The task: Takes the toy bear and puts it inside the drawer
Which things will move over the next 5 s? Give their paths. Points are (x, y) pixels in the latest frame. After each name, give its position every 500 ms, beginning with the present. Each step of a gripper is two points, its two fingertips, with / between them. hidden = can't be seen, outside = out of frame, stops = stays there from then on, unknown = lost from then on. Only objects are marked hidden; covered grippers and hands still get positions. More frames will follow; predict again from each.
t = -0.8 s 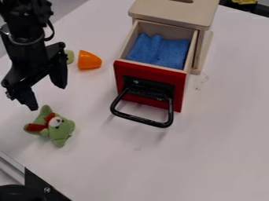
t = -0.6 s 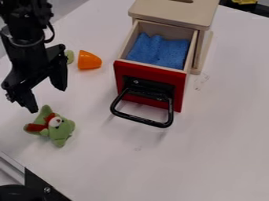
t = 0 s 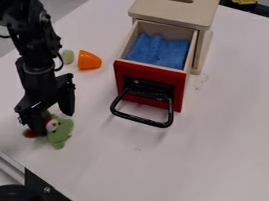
green toy bear: (50, 129) (53, 123) (53, 118) (64, 93) (111, 47) (140, 45) (160, 47) (164, 53) stops
black robot gripper: (42, 135)/(69, 115) (46, 134)/(70, 117) (47, 129)/(68, 114) (58, 102)/(78, 88) (103, 56)/(126, 41) (133, 53)/(154, 40) (151, 56)/(174, 44) (150, 65)/(179, 52) (145, 57)/(175, 44) (139, 43)/(171, 30) (132, 29)/(166, 17)

